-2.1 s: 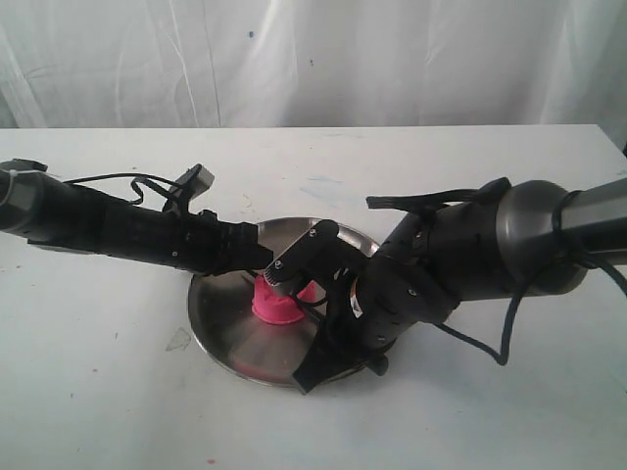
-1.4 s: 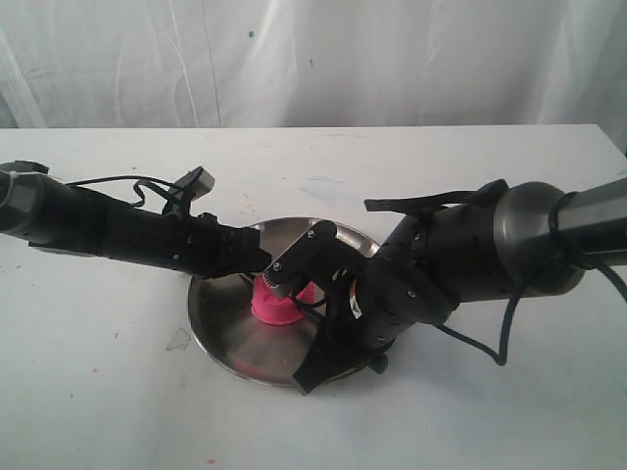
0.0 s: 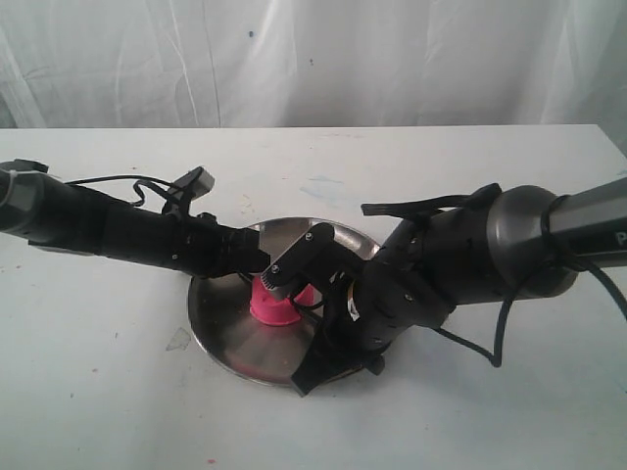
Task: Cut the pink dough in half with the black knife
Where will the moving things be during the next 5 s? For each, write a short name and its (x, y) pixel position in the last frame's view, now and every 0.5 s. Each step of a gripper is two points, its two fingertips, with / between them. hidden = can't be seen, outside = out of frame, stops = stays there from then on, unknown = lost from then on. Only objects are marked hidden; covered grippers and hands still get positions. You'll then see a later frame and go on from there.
black knife: (310, 318) (325, 323) (350, 334) (375, 349) (388, 355) (362, 332) (346, 321) (331, 309) (319, 300) (323, 301) (325, 303)
pink dough: (281, 296) (286, 295) (293, 294) (297, 294) (299, 294) (298, 294) (290, 289) (284, 284) stops
round metal plate: (295, 301) (295, 301) (295, 301) (295, 301) (295, 301) (295, 301) (288, 294) (282, 290) stops
robot's left gripper: (270, 267)/(272, 266) (257, 222)/(260, 221) (259, 223)/(261, 223) (259, 224)/(262, 223) (260, 224)/(262, 223) (260, 224)/(262, 223) (260, 224)/(262, 224) (255, 237)/(257, 236) (255, 237)/(257, 237) (253, 236)/(255, 236) (249, 257)/(252, 257)
robot's right gripper: (332, 350)/(343, 339) (342, 358)/(353, 347) (371, 371)/(382, 360) (404, 397)/(415, 384) (420, 405)/(430, 391) (391, 374)/(401, 361) (367, 360)/(376, 348) (357, 341)/(366, 329) (346, 337)/(356, 325) (357, 337)/(365, 324) (359, 338)/(368, 326)

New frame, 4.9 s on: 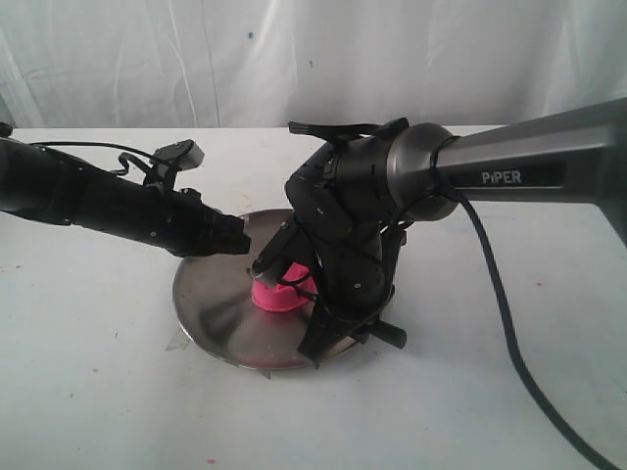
black knife: (325, 303) (325, 303) (335, 307) (354, 317) (356, 315) (356, 308) (350, 302) (340, 297) (322, 284) (309, 280) (306, 284)
robot's left gripper: (249, 247)/(251, 247) (256, 257)/(258, 257) (261, 265)/(263, 264) (261, 265)/(263, 264) (257, 260)/(259, 260) (247, 227)/(249, 227) (248, 227)/(250, 226) (249, 225)/(251, 224) (163, 88)/(166, 88) (83, 101)/(86, 101) (68, 159)/(72, 158)
robot's right gripper: (359, 338)/(368, 326) (359, 338)/(367, 326) (370, 345)/(378, 332) (393, 360)/(400, 346) (393, 360)/(401, 346) (397, 343)/(404, 329) (398, 330)/(406, 316) (367, 337)/(376, 326) (336, 326)/(347, 320) (323, 322)/(334, 317) (315, 337)/(325, 333)

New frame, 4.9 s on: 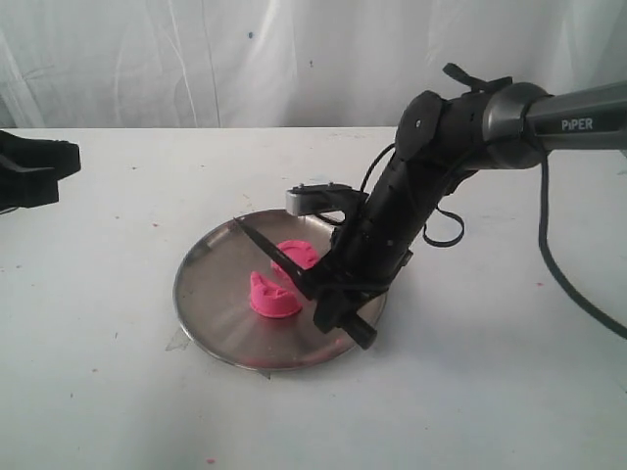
black knife: (306, 282) (308, 290) (316, 289) (314, 292) stops
robot's right gripper: (317, 328)/(327, 324) (323, 330)/(333, 327) (328, 332)/(338, 328) (326, 334)/(335, 331) (313, 333)/(336, 328) (320, 305)/(348, 297) (326, 236)/(342, 231) (356, 242)/(356, 242) (515, 235)/(515, 235) (584, 360)/(584, 360) (615, 364)/(615, 364)

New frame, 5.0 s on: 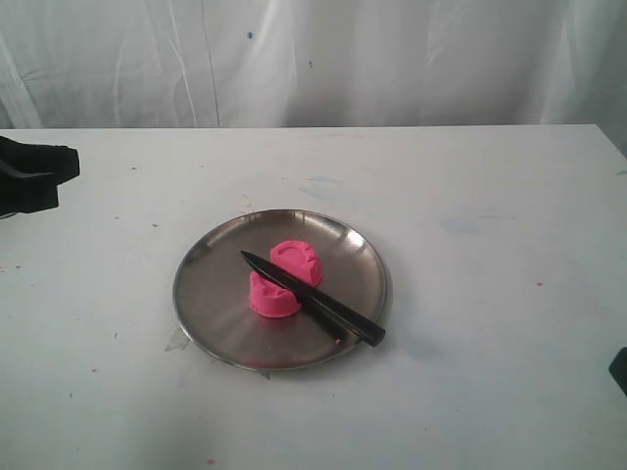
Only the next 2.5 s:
robot's left gripper: (67, 159)/(71, 158) (42, 161)/(46, 161) outside outside stops

